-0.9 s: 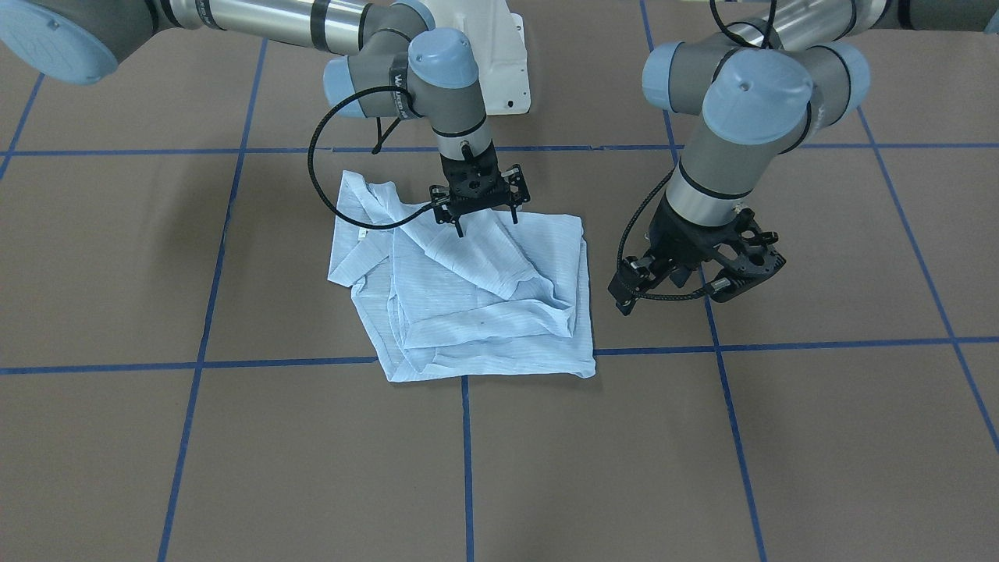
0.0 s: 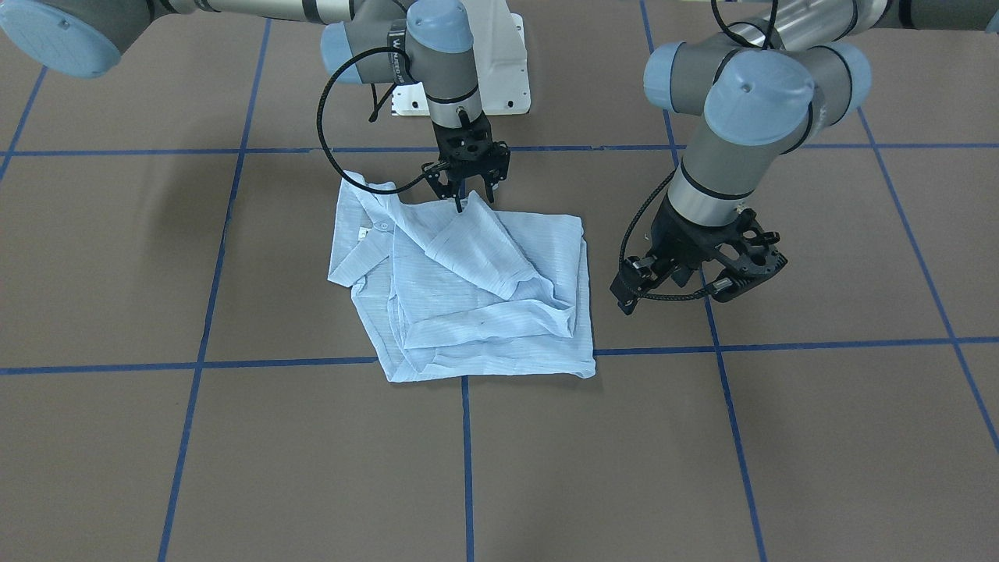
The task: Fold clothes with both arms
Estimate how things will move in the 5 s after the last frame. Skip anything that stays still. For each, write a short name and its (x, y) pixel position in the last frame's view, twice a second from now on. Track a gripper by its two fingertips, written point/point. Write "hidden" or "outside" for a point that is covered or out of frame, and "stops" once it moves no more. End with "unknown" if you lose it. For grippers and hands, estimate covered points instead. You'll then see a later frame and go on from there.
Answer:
robot's left gripper: (675, 285)/(625, 309) (675, 285)/(626, 310) (674, 286)/(624, 310) (670, 285)/(621, 310) (666, 283)/(617, 308) (662, 283)/(613, 308) (667, 278)/(615, 300) (765, 282)/(704, 291) (965, 285)/(889, 284) outside outside
robot's right gripper: (494, 197)/(455, 209) (484, 202)/(464, 208) (472, 204)/(472, 204) (440, 242)/(439, 243) (385, 325)/(385, 325) (373, 366)/(373, 366) (382, 364)/(345, 378) (268, 359)/(200, 383) (64, 332)/outside outside outside

